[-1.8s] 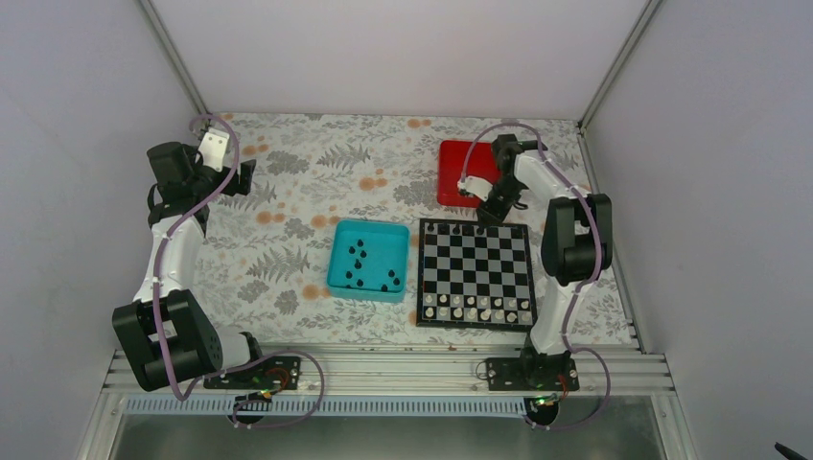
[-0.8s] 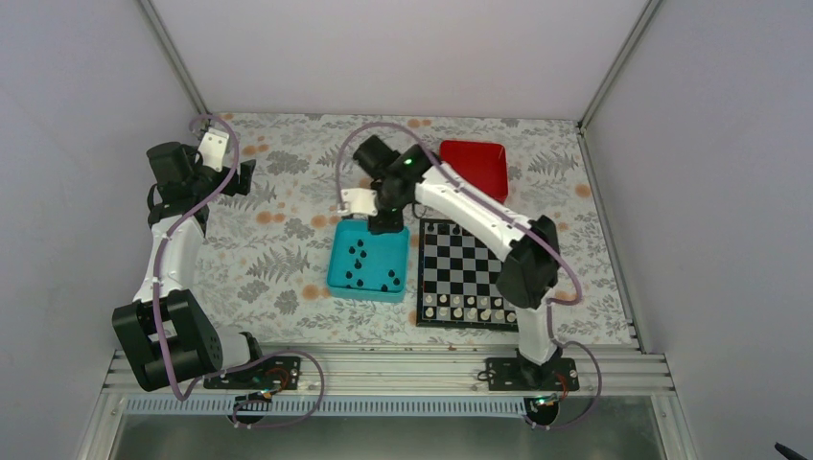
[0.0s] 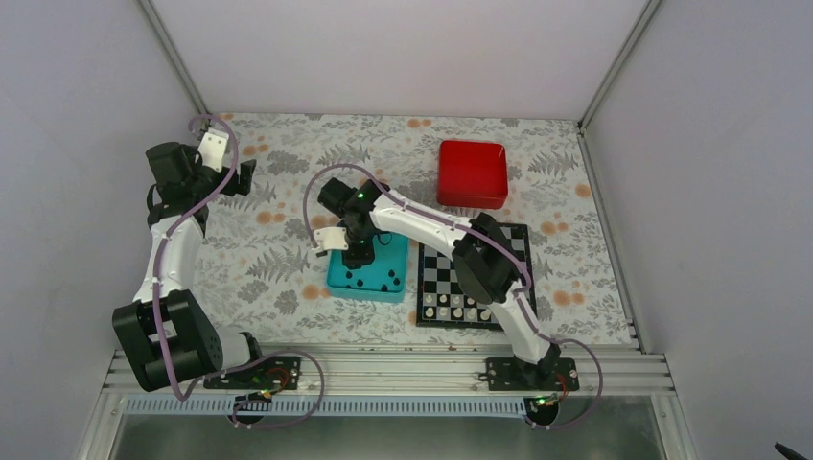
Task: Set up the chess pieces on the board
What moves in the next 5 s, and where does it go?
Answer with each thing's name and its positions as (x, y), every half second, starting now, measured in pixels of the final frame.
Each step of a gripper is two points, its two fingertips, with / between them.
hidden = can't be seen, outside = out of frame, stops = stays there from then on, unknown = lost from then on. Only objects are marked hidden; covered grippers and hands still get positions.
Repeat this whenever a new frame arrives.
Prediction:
robot's right gripper: (352, 268)/(350, 253) (355, 270)/(354, 255) (358, 272)/(356, 258) (358, 269)/(357, 264) (374, 231)/(374, 226) (481, 203)/(483, 200) (500, 218)/(503, 215) (503, 231)/(506, 228) (505, 231)/(509, 227) (503, 220)/(509, 213) (442, 203)/(447, 190)

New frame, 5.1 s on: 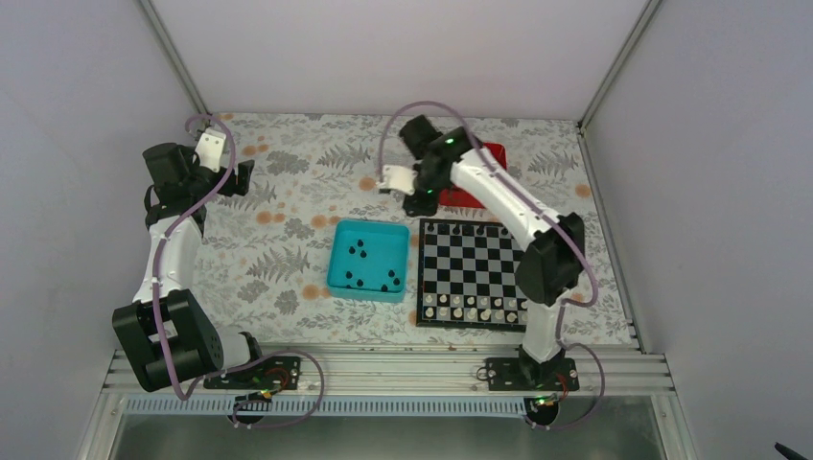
robot's right gripper: (410, 215)/(413, 201) (379, 257)/(379, 243) (394, 278)/(395, 264) (393, 277)/(393, 264) (391, 274)/(392, 267) (389, 259)/(390, 257) (428, 220)/(429, 218) (429, 235)/(430, 231) (434, 245)/(436, 239) stops

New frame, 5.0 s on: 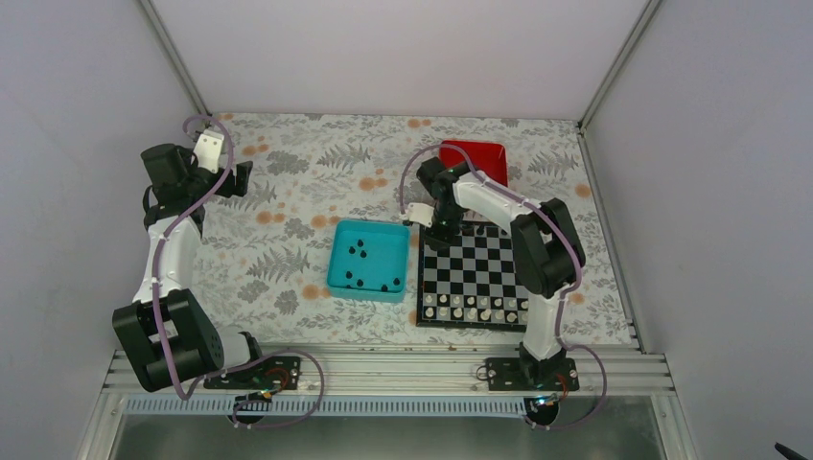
robot's right gripper: (434, 249)/(437, 241) (434, 247)/(435, 244) (434, 239)/(434, 238) (432, 235)/(432, 234) (431, 240)/(433, 234) (412, 218)/(416, 206) (368, 250)/(368, 236) (367, 253)/(368, 240) (364, 259)/(365, 247) (364, 260)/(364, 251) (362, 258)/(362, 254)

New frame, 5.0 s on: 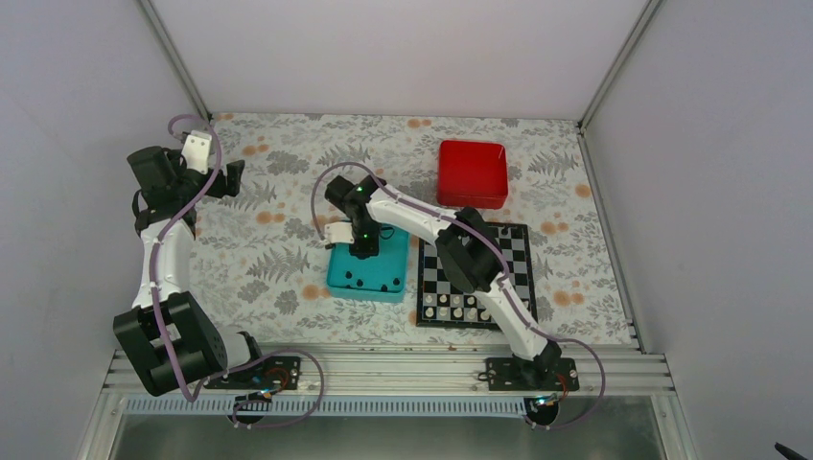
robot's right gripper: (362, 258)/(362, 254) (370, 242)/(370, 240) (443, 228)/(444, 225) (441, 238)/(442, 235) (442, 240)/(443, 237) (442, 238)/(444, 234) (442, 235)/(444, 230) (438, 226)/(441, 219) (370, 236)/(371, 222) (365, 249)/(366, 234) (362, 251)/(363, 237)

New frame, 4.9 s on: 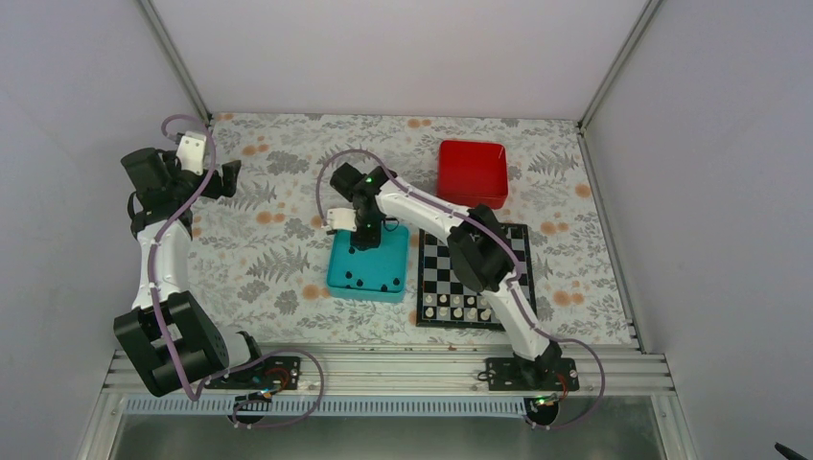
robot's right gripper: (362, 250)/(363, 235) (359, 249)/(360, 235) (358, 247)/(359, 238) (359, 248)/(359, 244) (368, 230)/(368, 227) (449, 229)/(450, 226) (454, 239)/(455, 236) (455, 239)/(456, 237) (454, 241)/(457, 237) (437, 222)/(442, 213) (364, 226)/(365, 213)

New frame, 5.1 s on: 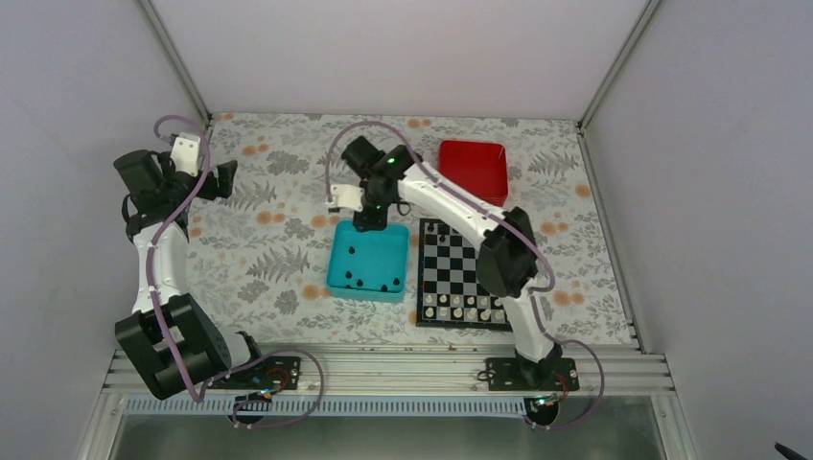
black pawn: (352, 250) (352, 250) hidden hidden hidden hidden hidden hidden (467, 239) stops
robot's right gripper: (359, 231)/(361, 218) (349, 249)/(350, 234) (349, 253)/(350, 239) (351, 252)/(351, 248) (358, 248)/(358, 246) (446, 204)/(447, 203) (467, 229)/(468, 228) (467, 234)/(469, 232) (469, 239)/(471, 237) (467, 244)/(471, 237) (437, 210)/(442, 199)

